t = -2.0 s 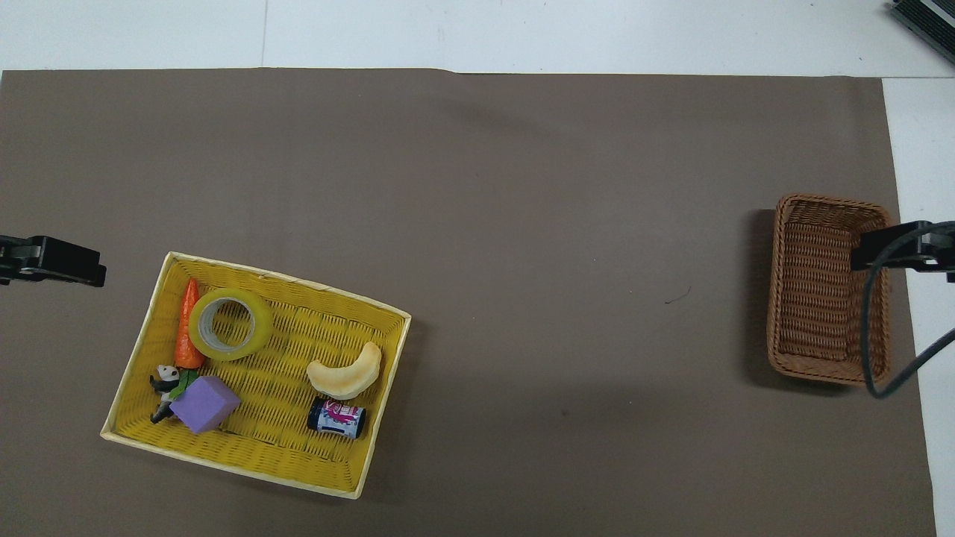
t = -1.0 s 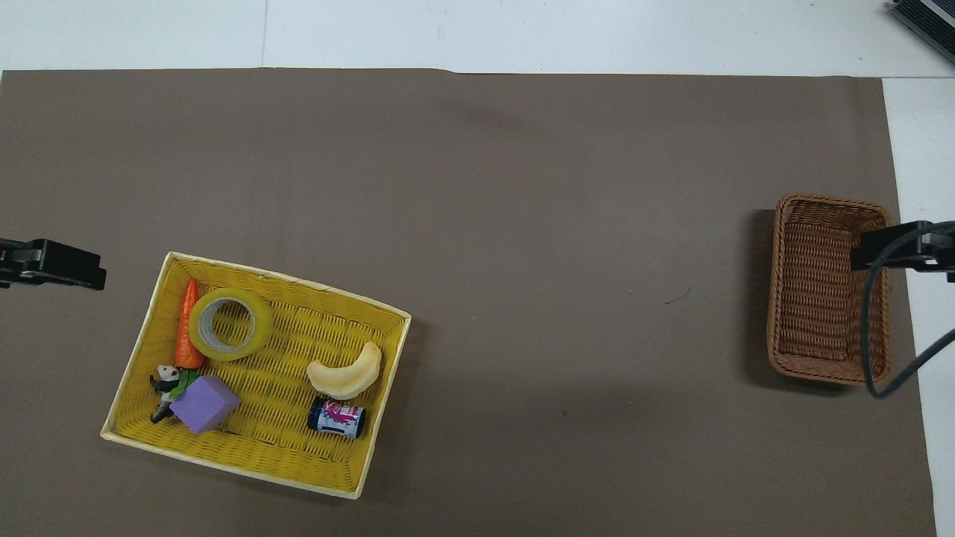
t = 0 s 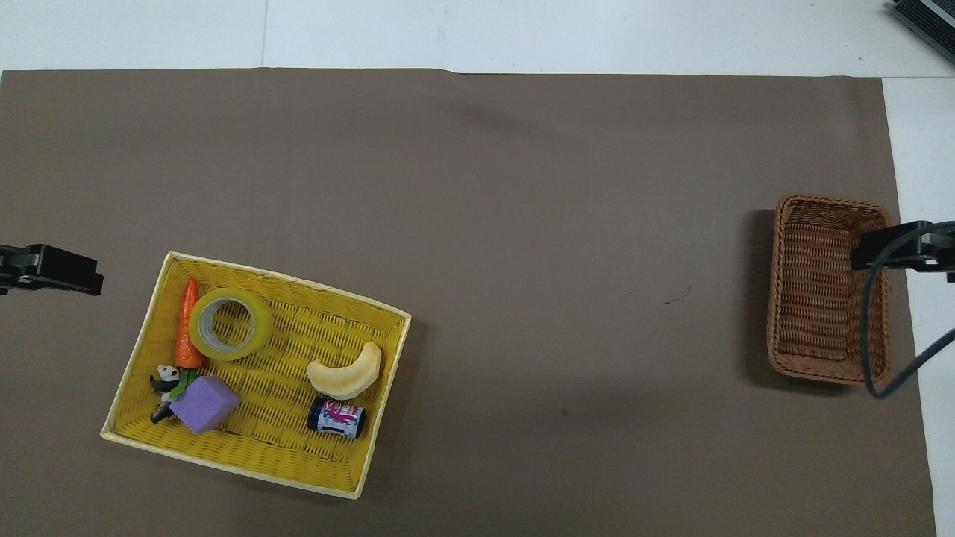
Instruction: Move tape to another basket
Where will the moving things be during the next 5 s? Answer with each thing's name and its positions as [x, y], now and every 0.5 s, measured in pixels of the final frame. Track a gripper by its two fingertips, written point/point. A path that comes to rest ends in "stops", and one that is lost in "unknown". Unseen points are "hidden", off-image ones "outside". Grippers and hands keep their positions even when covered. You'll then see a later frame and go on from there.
yellow tape roll: [231, 324] [231, 324] [231, 324] [231, 324] [231, 324] [233, 325] [233, 324] [221, 309] [244, 297] [322, 289] [419, 290]
robot's left gripper: [96, 284]/[8, 284] [104, 288]/[19, 288] [106, 288]/[20, 288] [134, 283]/[56, 283] [186, 293]/[121, 291] [223, 322]/[175, 320] [217, 325]/[203, 324] [198, 306]/[182, 305] [203, 295]/[186, 293] [306, 293]/[289, 296] [400, 298]/[384, 304]

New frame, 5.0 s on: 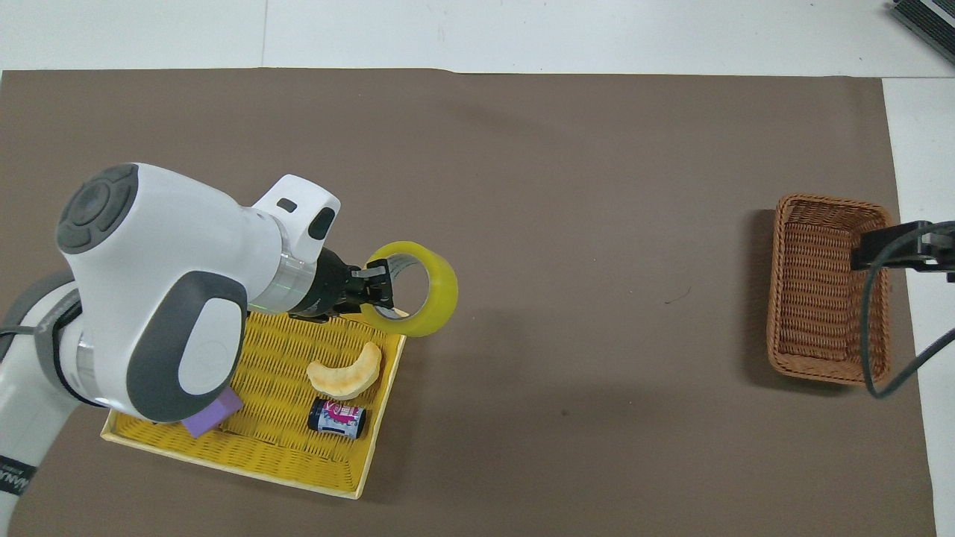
yellow tape roll: [409, 289] [515, 295] [568, 298] [570, 298] [570, 298] [576, 298] [580, 301] [587, 301] [622, 299] [731, 302] [807, 303]
robot's left gripper: [392, 299]/[376, 305] [492, 305]/[476, 313] [548, 311]/[532, 319] [548, 310]/[532, 319] [548, 310]/[532, 319] [553, 312]/[538, 321] [558, 313]/[542, 322] [559, 314]/[543, 323] [573, 306]/[540, 325] [530, 267]/[475, 308] [424, 237]/[372, 278]
robot's right gripper: [949, 271]/[859, 259] [949, 271]/[859, 259] [937, 267]/[847, 262] [815, 257]/[754, 251] [710, 251]/[668, 237] [638, 269]/[596, 257] [624, 285]/[582, 278] [606, 290]/[581, 286] [636, 290]/[612, 283] [769, 293]/[749, 290] [859, 292]/[833, 291]

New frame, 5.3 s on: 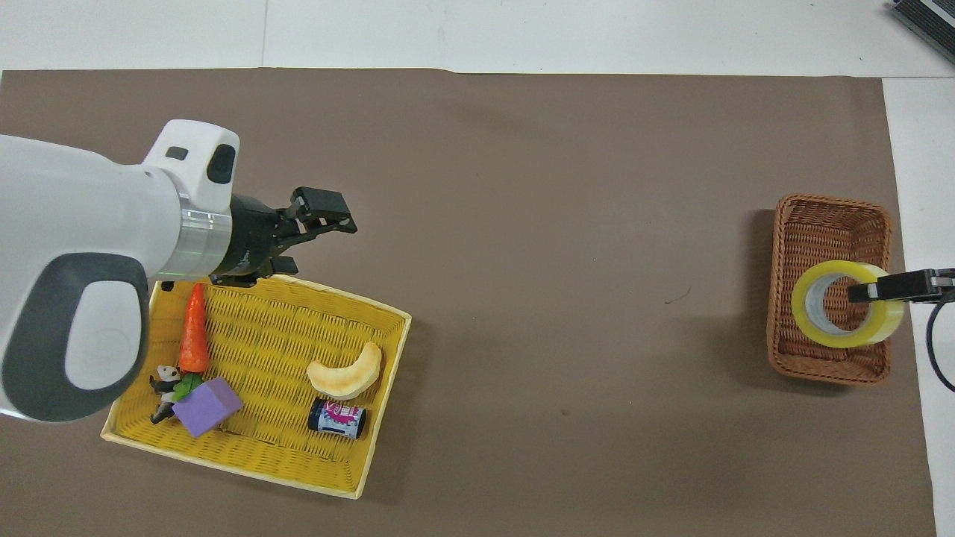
yellow tape roll: [848, 304] [834, 302] [828, 300] [826, 292] stops
robot's left gripper: [351, 224]/[298, 263] [226, 207]/[169, 239] [149, 244]/[71, 248] [117, 254]/[32, 256] [119, 254]/[34, 256] [118, 254]/[34, 256] [140, 256]/[56, 254] [138, 253]/[54, 252] [125, 247]/[39, 246] [68, 245]/outside [61, 244]/outside
robot's right gripper: [871, 295]/[850, 294] [853, 299]/[843, 295] [846, 294]/[837, 292] [858, 271]/[848, 267] [885, 228]/[874, 226] [910, 180]/[874, 185] [922, 177]/[859, 184] [877, 211]/[805, 212] [816, 244]/[738, 235] [900, 264]/[810, 246] [931, 286]/[843, 269]

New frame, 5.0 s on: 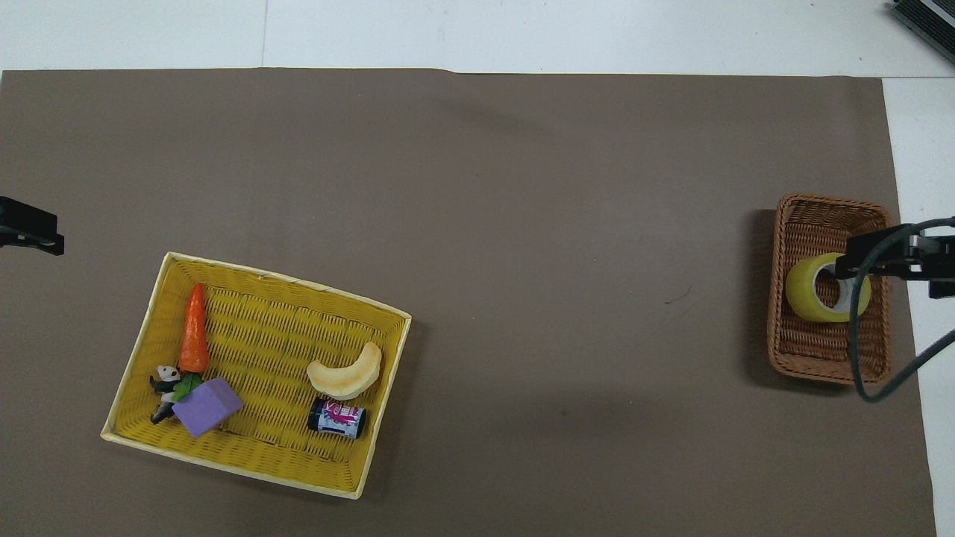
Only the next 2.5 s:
robot's left gripper: [55, 245]/outside [81, 264]/outside [60, 265]/outside stops
robot's right gripper: [931, 286]/[843, 268] [951, 282]/[864, 269] outside/[869, 270] outside/[874, 273] outside/[868, 279] outside/[869, 275]

